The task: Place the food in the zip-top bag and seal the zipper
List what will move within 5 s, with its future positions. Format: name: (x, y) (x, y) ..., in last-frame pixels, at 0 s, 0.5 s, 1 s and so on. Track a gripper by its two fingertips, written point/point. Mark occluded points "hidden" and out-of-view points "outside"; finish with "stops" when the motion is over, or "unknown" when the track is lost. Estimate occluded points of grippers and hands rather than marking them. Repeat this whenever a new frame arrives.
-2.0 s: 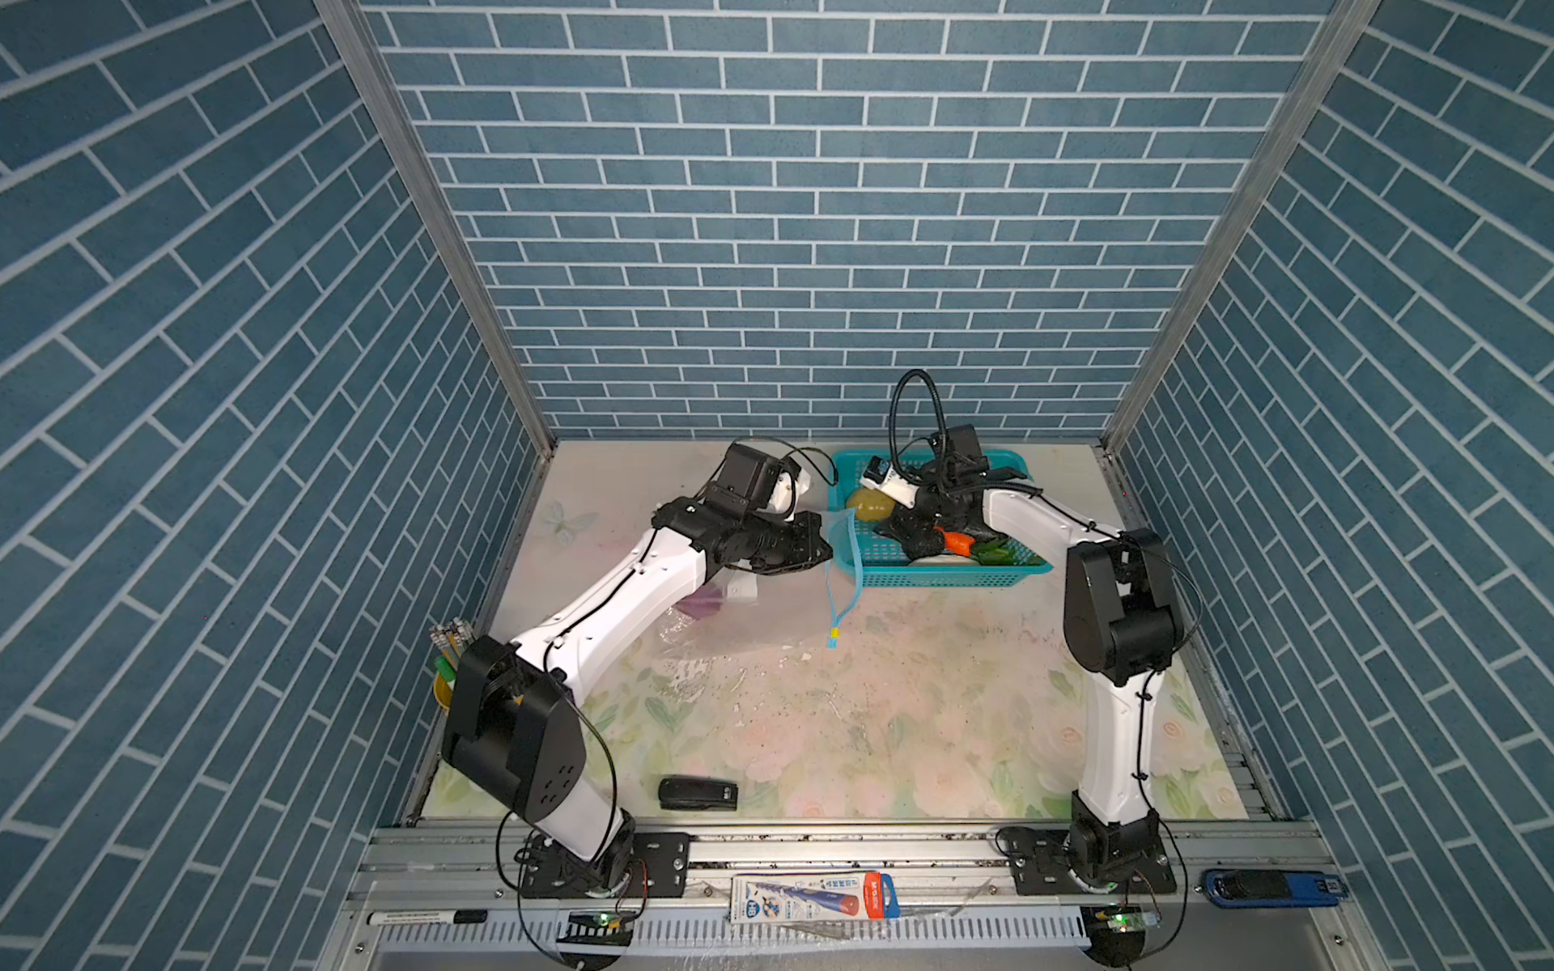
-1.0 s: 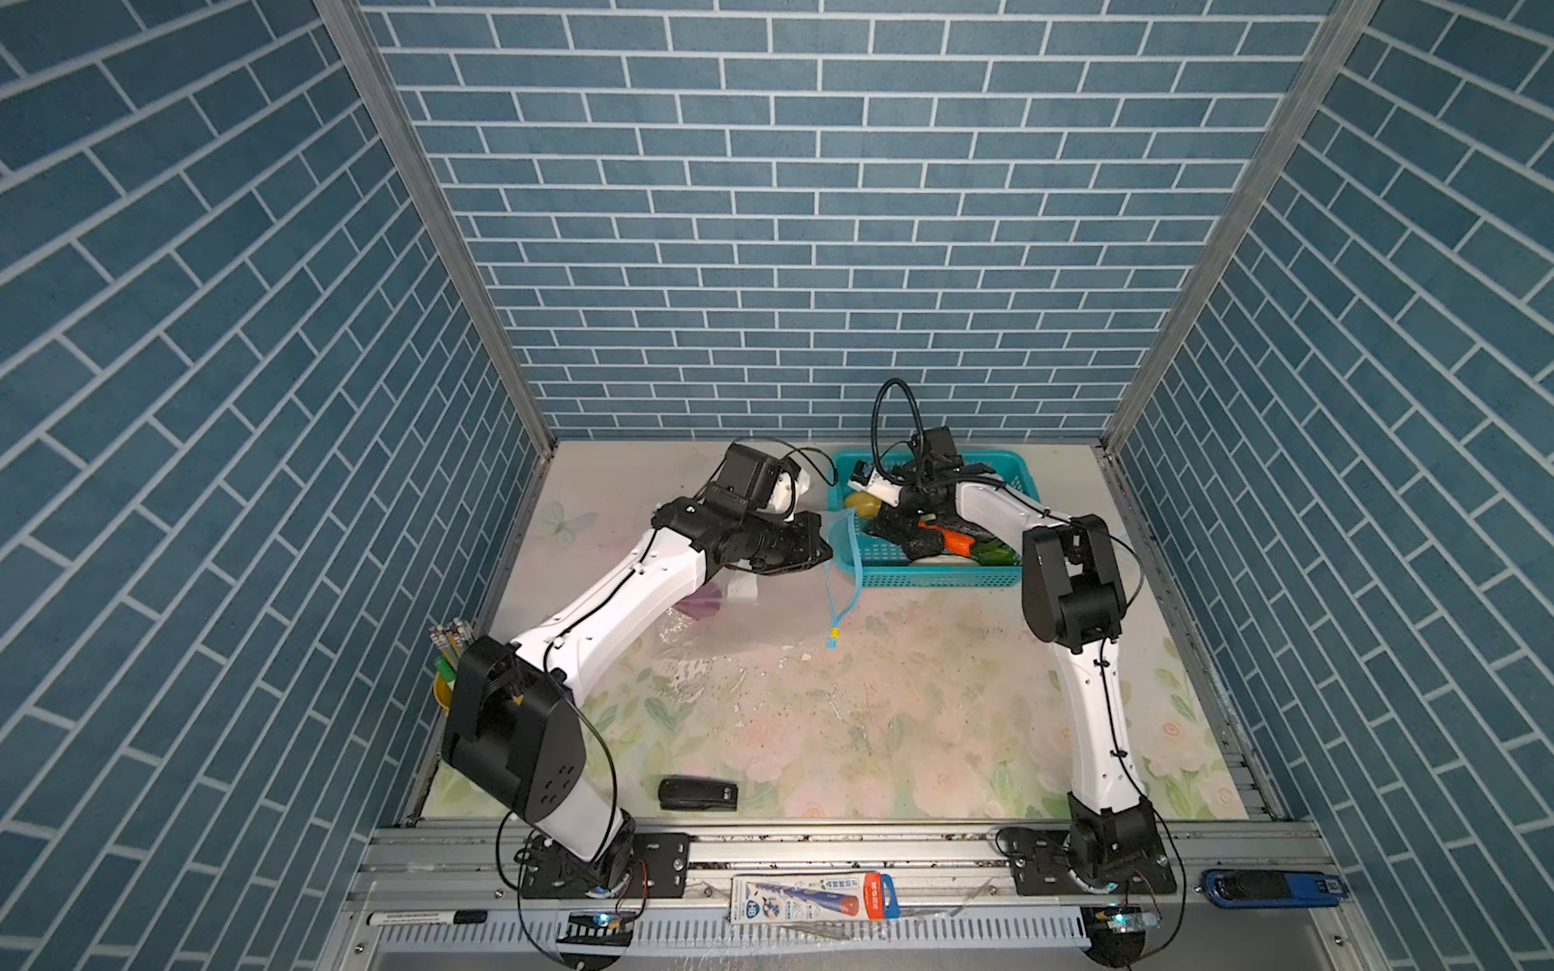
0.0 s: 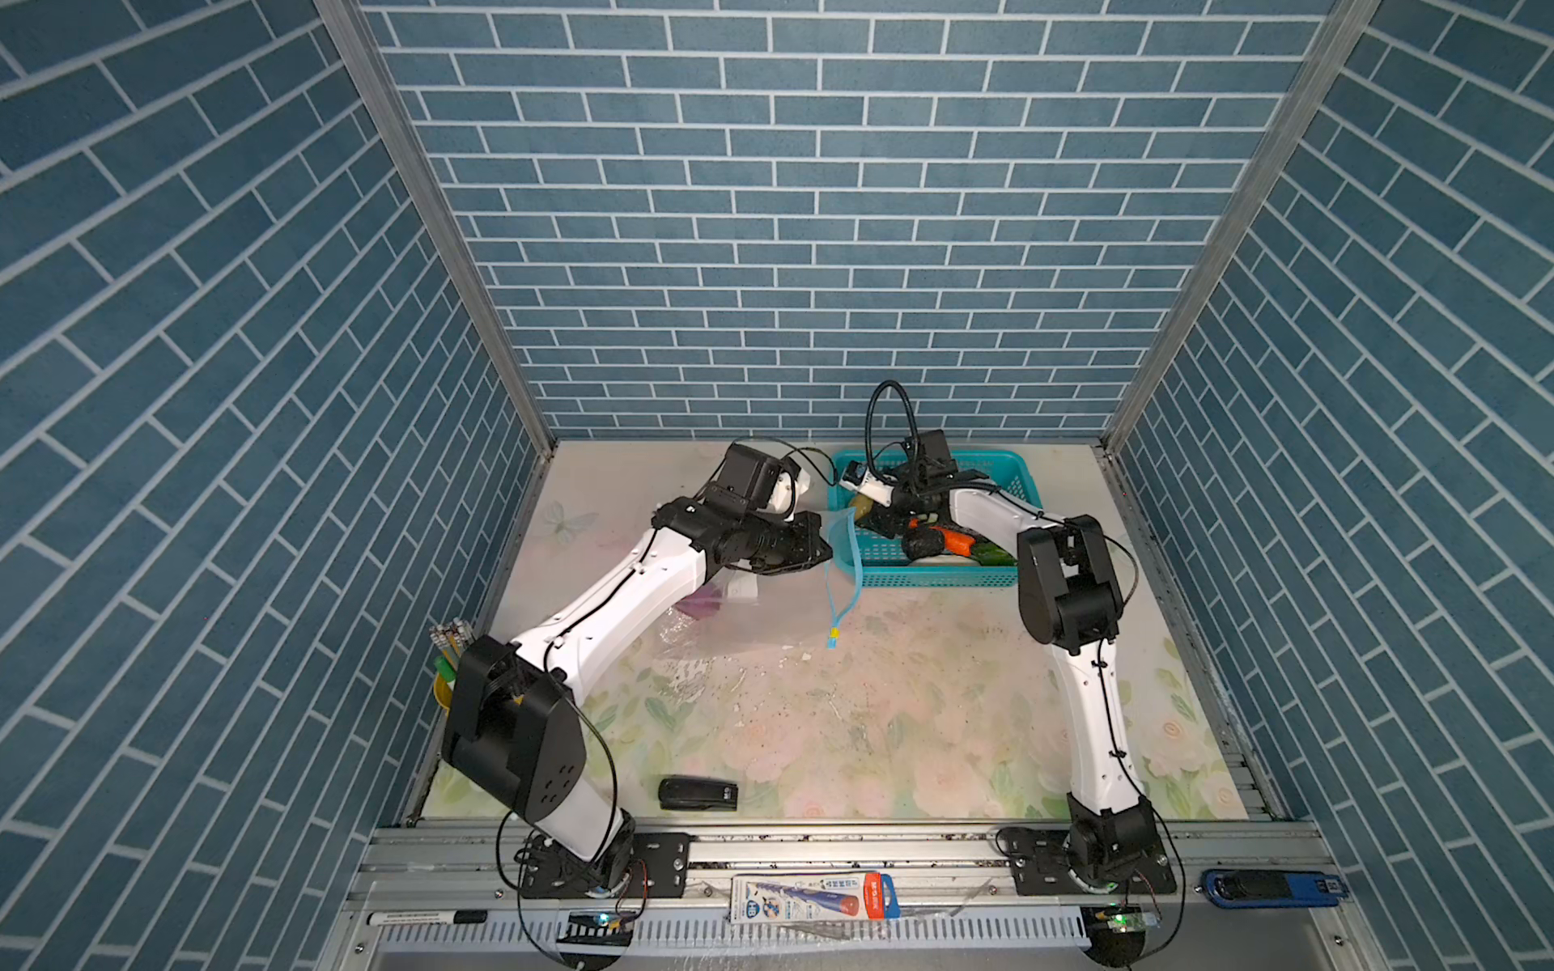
yellow potato: (869, 507) (869, 505) (877, 493) (886, 510) (877, 546) (864, 566) (852, 586) (847, 590) (844, 590) (784, 607) (729, 612)
robot's right gripper: (857, 523)/(868, 492) (860, 521)/(871, 490) (869, 505)/(881, 471) (882, 519)/(896, 481) (871, 560)/(881, 516) (856, 584)/(862, 538) (842, 605)/(846, 561) stops

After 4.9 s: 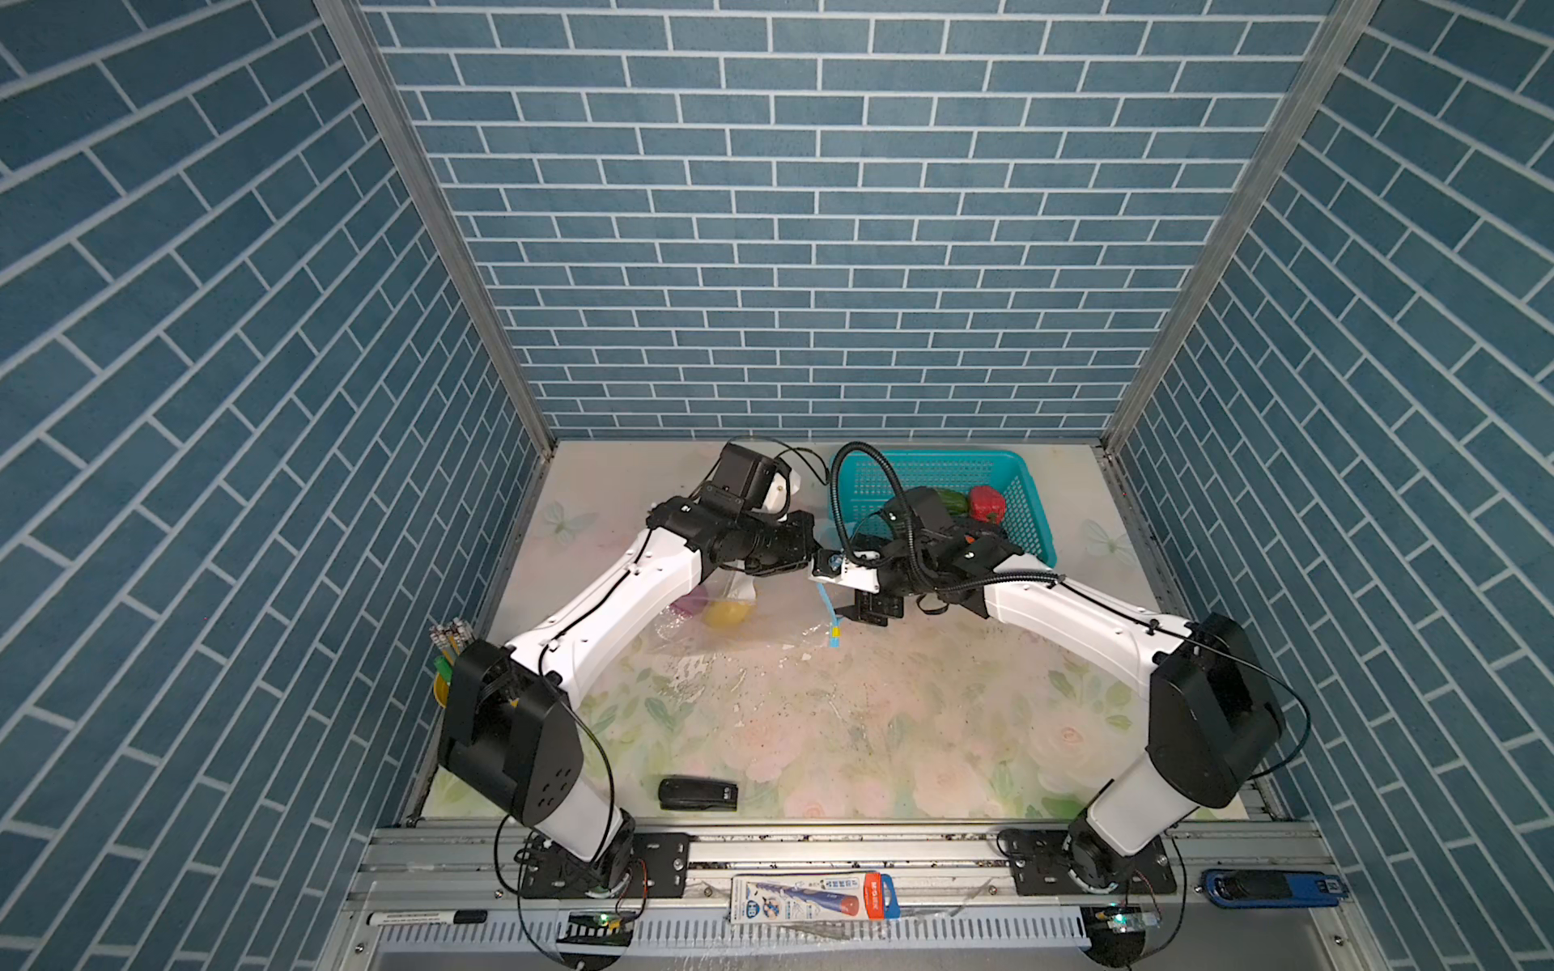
robot's right gripper: (833, 612)/(834, 563) (839, 608)/(840, 556) (876, 577)/(885, 521) (926, 538)/(949, 489) (953, 473)/(995, 447) (973, 487)/(1012, 473) (967, 503)/(1004, 493) (972, 507)/(1009, 500) (969, 510)/(1003, 506) stops

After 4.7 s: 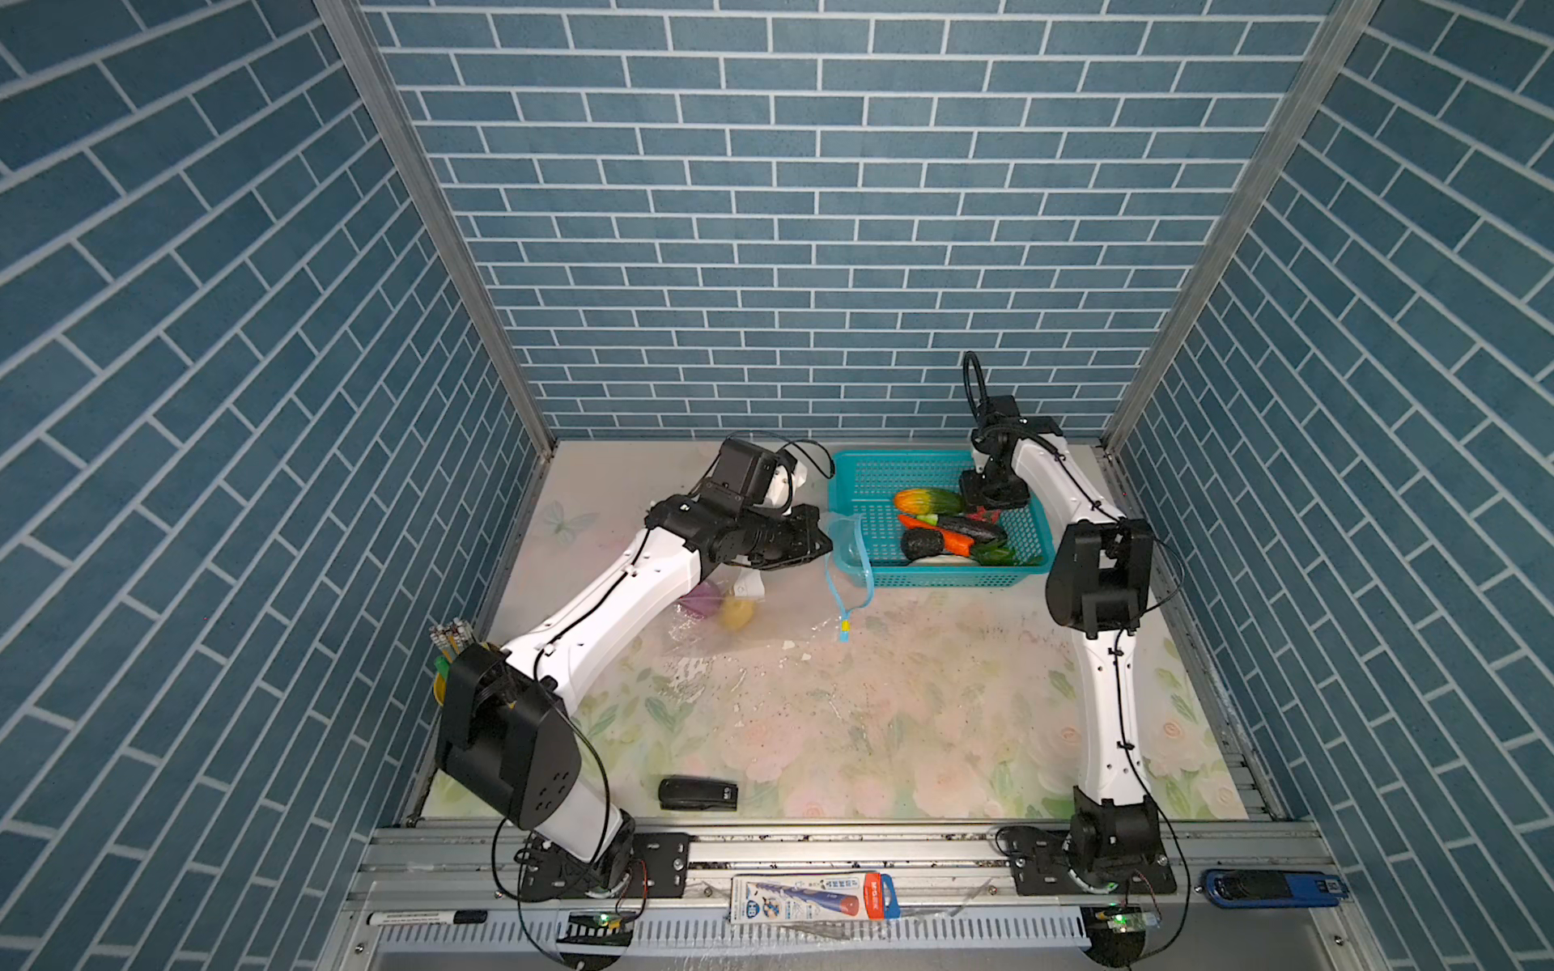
red bell pepper: (986, 505) (982, 504) (978, 503) (960, 507) (917, 517) (881, 531) (862, 550) (850, 568) (843, 577) stops
robot's right gripper: (968, 509)/(998, 506) (968, 503)/(997, 501) (970, 511)/(997, 504) (963, 515)/(987, 504) (920, 537)/(938, 518) (883, 550)/(897, 526) (870, 568)/(882, 544) (856, 586)/(867, 562) (854, 594)/(864, 571) stops

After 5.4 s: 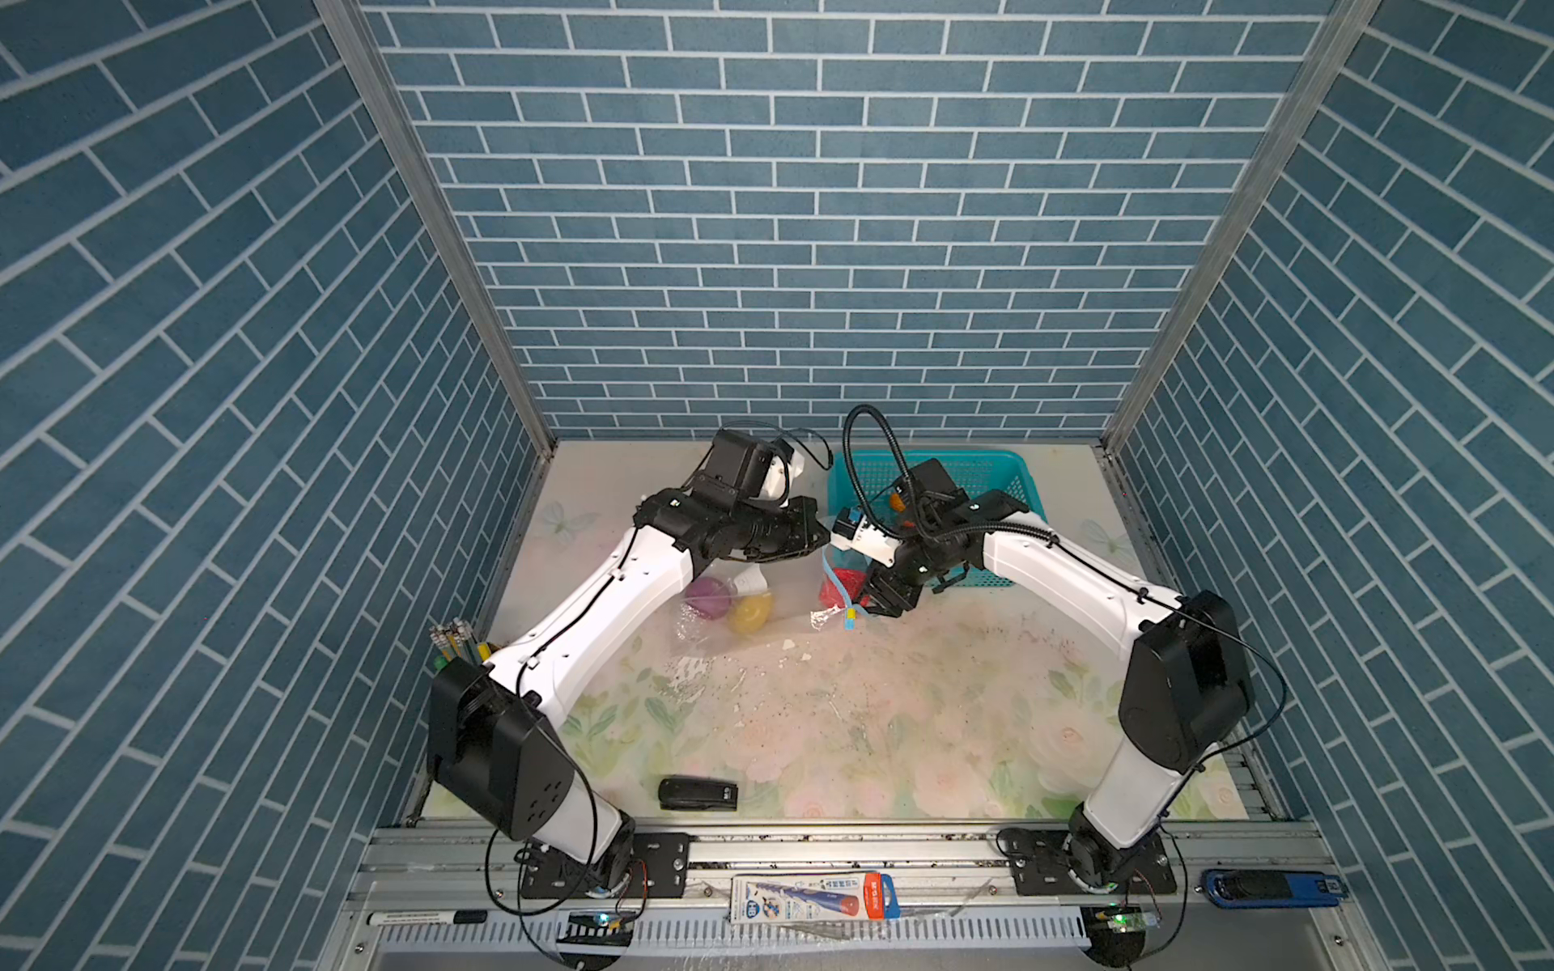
red bell pepper: (843, 587) (789, 587) stops
robot's right gripper: (853, 610)/(865, 583) (854, 614)/(868, 581) (861, 607)/(876, 572) (911, 542)/(937, 508) (930, 532)/(958, 506) (930, 522)/(952, 490) (927, 520)/(942, 488) (921, 517)/(934, 487) (915, 510)/(928, 477) (904, 508)/(917, 474) (902, 504)/(913, 477)

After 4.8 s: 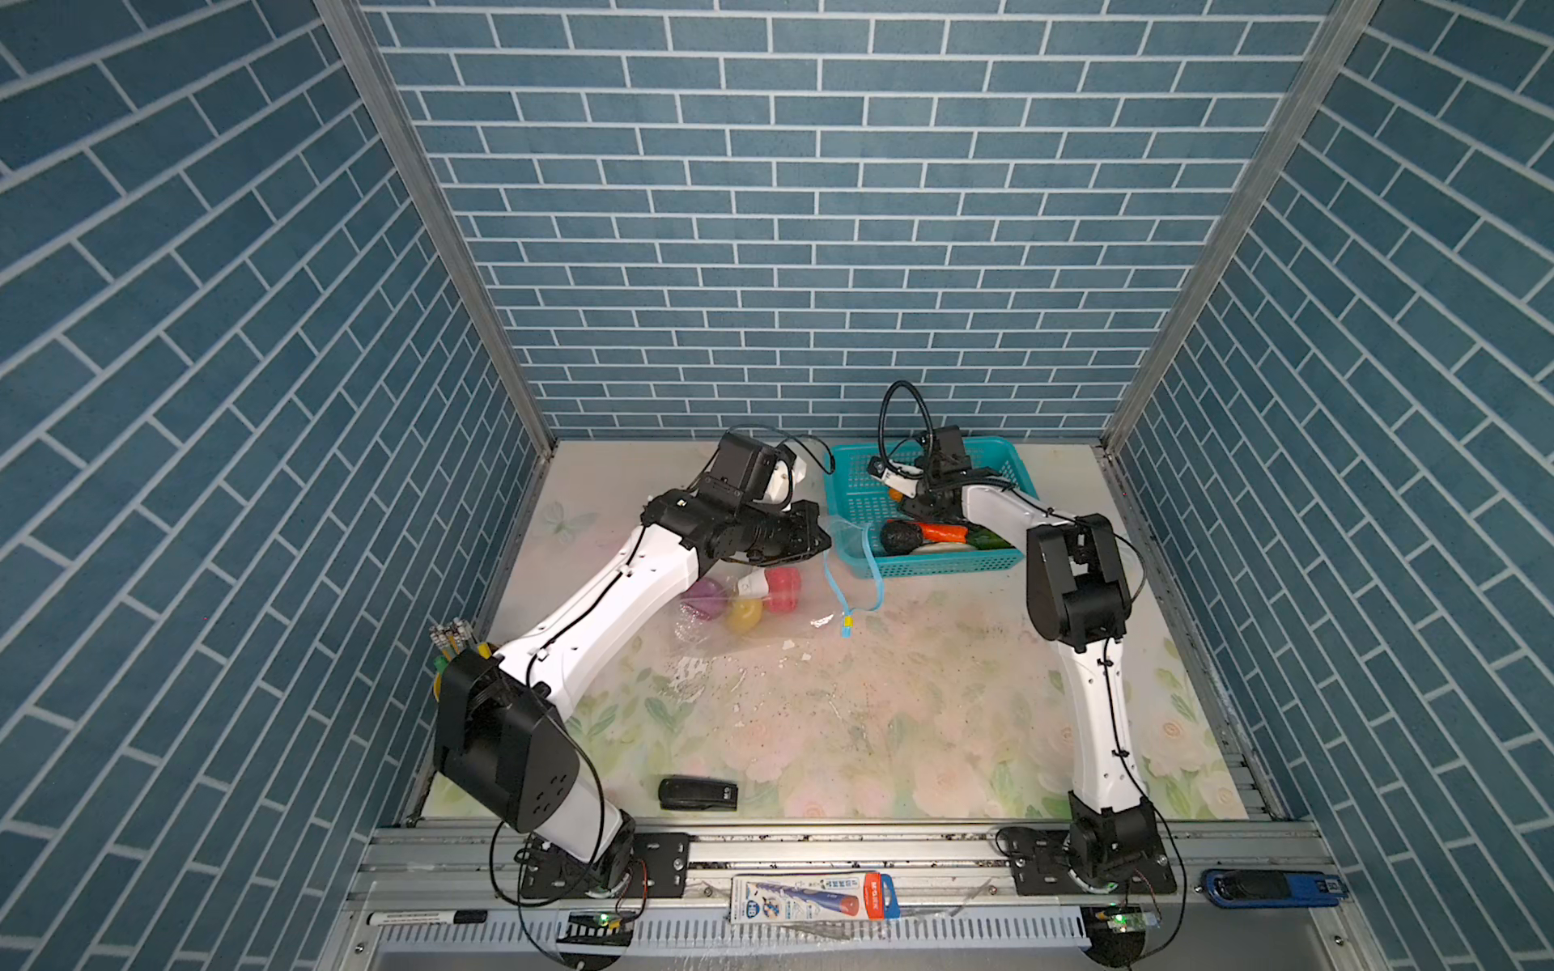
green and orange papaya: (923, 495) (923, 493) (921, 487) (920, 467) (931, 454) (942, 464) (935, 498) (896, 532) (864, 558) (848, 572) (833, 584)
robot's right gripper: (902, 505)/(914, 476) (900, 496)/(910, 473) (898, 486)/(910, 464) (899, 462)/(918, 447) (920, 439)/(940, 442) (950, 445)/(959, 459) (943, 476)/(951, 490) (900, 510)/(910, 523) (862, 540)/(875, 551) (844, 547)/(857, 557) (832, 562)/(847, 573)

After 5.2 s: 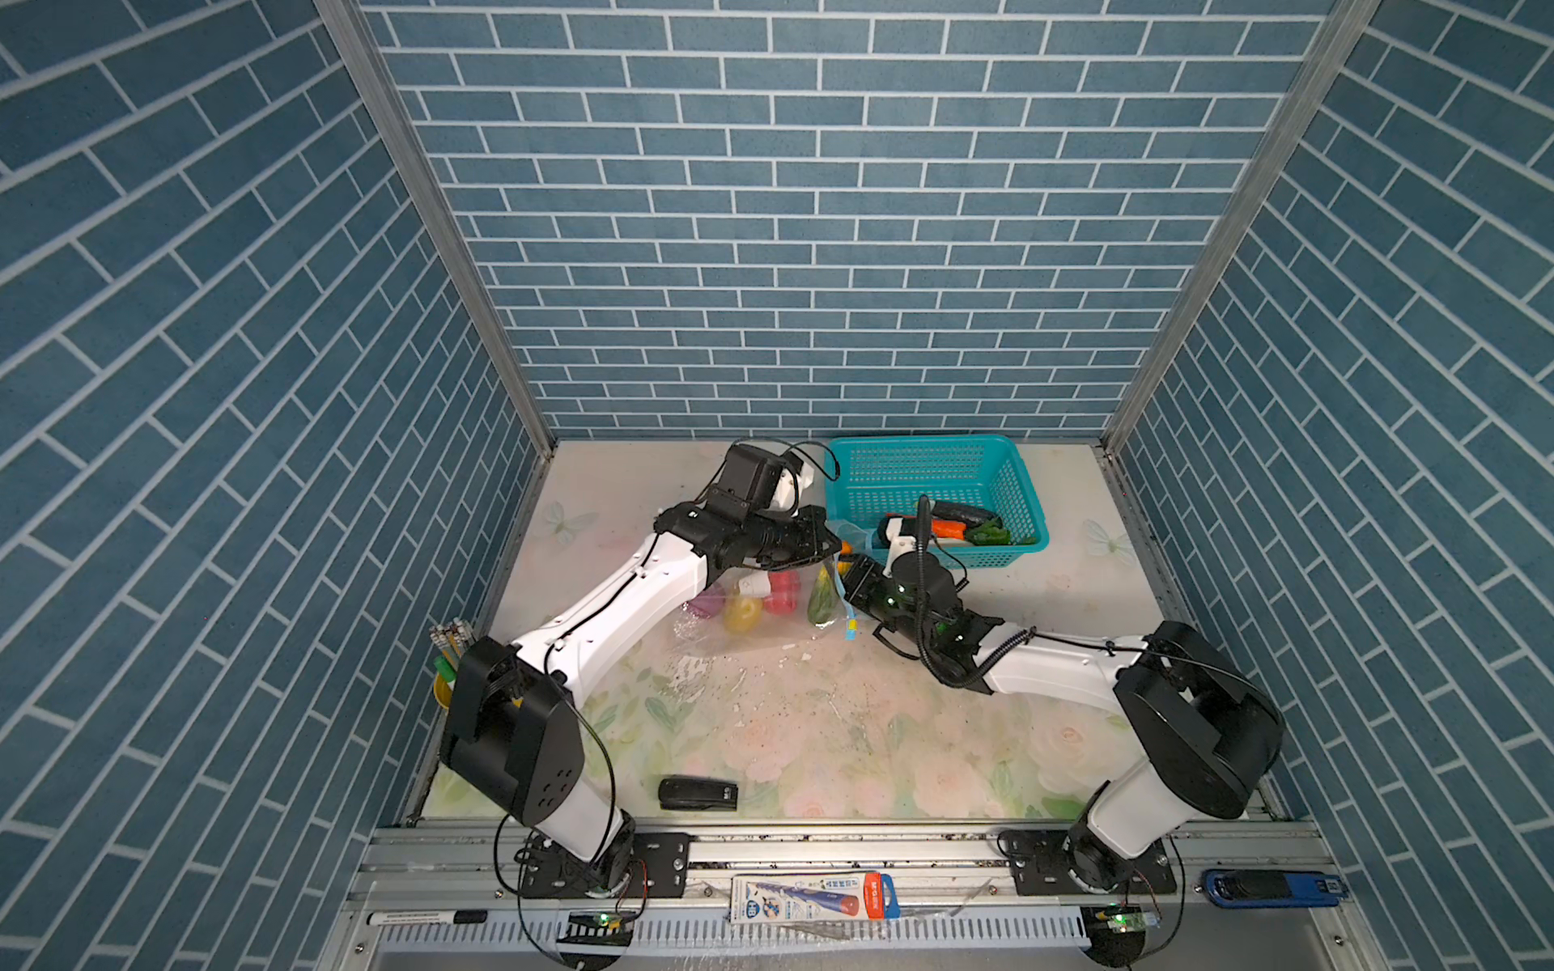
robot's right gripper: (826, 560)/(844, 572) (818, 563)/(839, 576) (825, 554)/(847, 567) (839, 553)/(861, 565) (851, 554)/(879, 557) (892, 498)/(927, 496) (912, 505)/(950, 499) (899, 511)/(938, 505) (891, 526)/(928, 520) (885, 533)/(924, 527) (876, 529)/(921, 522)

